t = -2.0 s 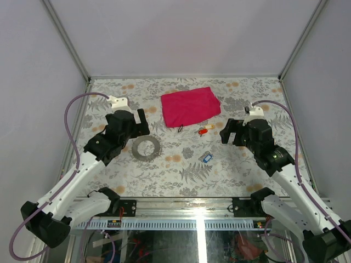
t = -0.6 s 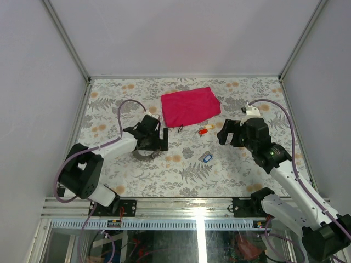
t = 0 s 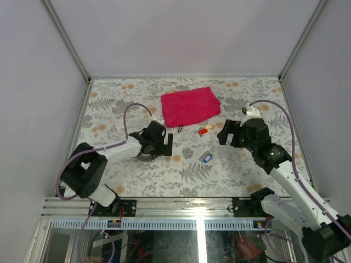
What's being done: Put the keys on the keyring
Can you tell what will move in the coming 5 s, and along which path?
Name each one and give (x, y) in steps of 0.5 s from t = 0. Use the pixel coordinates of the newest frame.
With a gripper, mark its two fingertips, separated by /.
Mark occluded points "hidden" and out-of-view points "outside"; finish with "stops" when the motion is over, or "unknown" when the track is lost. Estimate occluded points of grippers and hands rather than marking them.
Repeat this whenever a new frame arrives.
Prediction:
metal disc with keyrings: (146, 148) (154, 153) (162, 157) (167, 160) (167, 160) (167, 160) (167, 160) (168, 159) (171, 157) (173, 155) (176, 151)
robot's left gripper: (155, 153)/(172, 153) (172, 161)/(189, 164) (166, 139)/(184, 142) (149, 133)/(168, 137) (148, 134)/(167, 138) (148, 134)/(166, 138) (148, 134)/(166, 138) (148, 134)/(166, 138) (148, 134)/(166, 138) (146, 133)/(165, 138) (146, 127)/(164, 132)
robot's right gripper: (219, 135)/(236, 136) (222, 138)/(241, 139) (217, 144)/(227, 143) (192, 159)/(198, 157) (186, 165)/(191, 163) (183, 163)/(187, 162) (183, 162)/(186, 161) (181, 159)/(183, 159) (181, 161)/(183, 160) (183, 160)/(183, 160) (185, 145)/(185, 145)

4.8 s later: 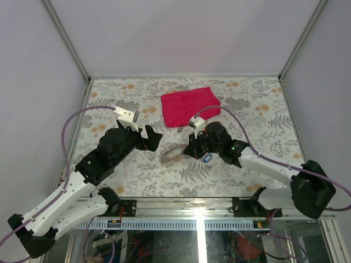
metal disc with keyrings: (175, 154) (179, 146) (189, 149) (192, 155) (188, 152) (184, 146) (186, 146) (189, 147) (192, 147) (190, 148) (187, 150)
robot's left gripper: (145, 129)/(163, 134) (157, 124)/(170, 133) (173, 128)/(178, 138) (178, 131)/(180, 140) (179, 135)/(181, 141) (183, 136)/(185, 141) (188, 140)/(189, 143) (189, 141)/(190, 143) (190, 140)/(190, 140) (186, 139)/(186, 139) (186, 143)/(186, 143)
robot's right gripper: (184, 152)/(184, 152) (188, 136)/(188, 136) (190, 139)/(190, 139) (187, 143)/(187, 143) (188, 139)/(188, 139) (190, 136)/(190, 136) (190, 135)/(190, 135) (191, 136)/(191, 136) (191, 136)/(191, 136) (194, 138)/(195, 133) (195, 141)/(196, 137)

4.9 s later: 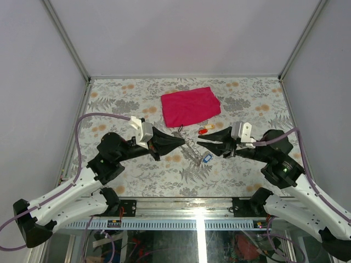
metal disc with keyrings: (187, 148) (190, 159) (189, 161) (188, 158) (188, 160) (187, 158) (187, 155) stops
robot's left gripper: (186, 142)/(186, 142) (188, 147)/(188, 147) (188, 149)/(188, 149) (188, 150)/(188, 150) (187, 147)/(188, 152) (175, 145)/(176, 153) (178, 137)/(180, 148) (175, 122)/(181, 136) (182, 137)/(183, 144) (184, 138)/(184, 141) (187, 141)/(187, 142)
robot's right gripper: (196, 141)/(197, 136) (192, 146)/(192, 140) (189, 148)/(189, 143) (188, 147)/(188, 146) (188, 148)/(188, 148) (188, 146)/(188, 146) (191, 139)/(191, 139) (191, 137)/(191, 137) (189, 137)/(189, 137) (188, 140)/(188, 140) (189, 140)/(189, 140)

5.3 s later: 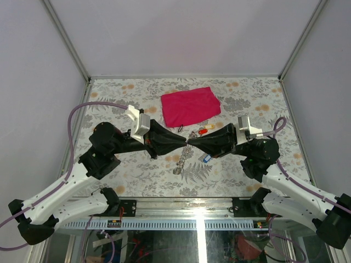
robot's right gripper: (188, 140)/(188, 140) (189, 140)/(189, 140) (192, 143)/(192, 138) (196, 149)/(197, 140) (195, 147)/(196, 141) (193, 138)/(193, 138) (191, 142)/(191, 141) (192, 146)/(192, 145) (193, 153)/(193, 151) (197, 141)/(197, 140) (191, 138)/(191, 138)

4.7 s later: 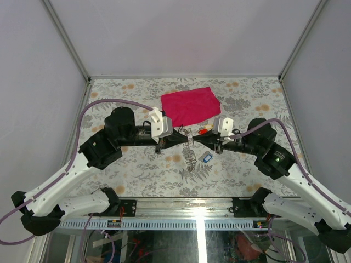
robot's right gripper: (192, 138)/(192, 137) (191, 141)/(191, 141) (192, 144)/(192, 143) (189, 146)/(190, 143) (189, 148)/(189, 144) (188, 156)/(187, 149) (197, 151)/(197, 139) (200, 143)/(203, 133) (202, 145)/(208, 140) (208, 153)/(214, 151) (208, 154)/(213, 153)

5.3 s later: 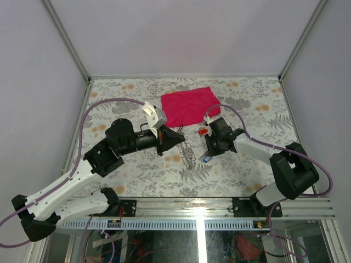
metal disc with keyrings: (186, 150) (186, 150) (187, 149) (187, 148) (187, 146) (187, 145) stops
key with blue tag: (206, 157) (206, 157) hidden (203, 140) (202, 140) (198, 139) (195, 139) stops
robot's left gripper: (186, 138)/(186, 138) (186, 138)/(186, 138) (186, 138)/(186, 138) (188, 137)/(188, 137) (188, 133)/(188, 133) (189, 132)/(189, 132) (189, 131)/(189, 131) (190, 131)/(190, 131) (190, 131)/(190, 131) (190, 132)/(190, 132) (192, 133)/(192, 133)
robot's right gripper: (209, 155)/(212, 154) (210, 154)/(211, 154) (211, 151)/(211, 151) (208, 134)/(208, 134) (206, 133)/(206, 133) (199, 134)/(199, 134) (195, 132)/(195, 132) (195, 131)/(195, 131) (195, 130)/(195, 130) (193, 130)/(193, 130) (197, 134)/(197, 128)

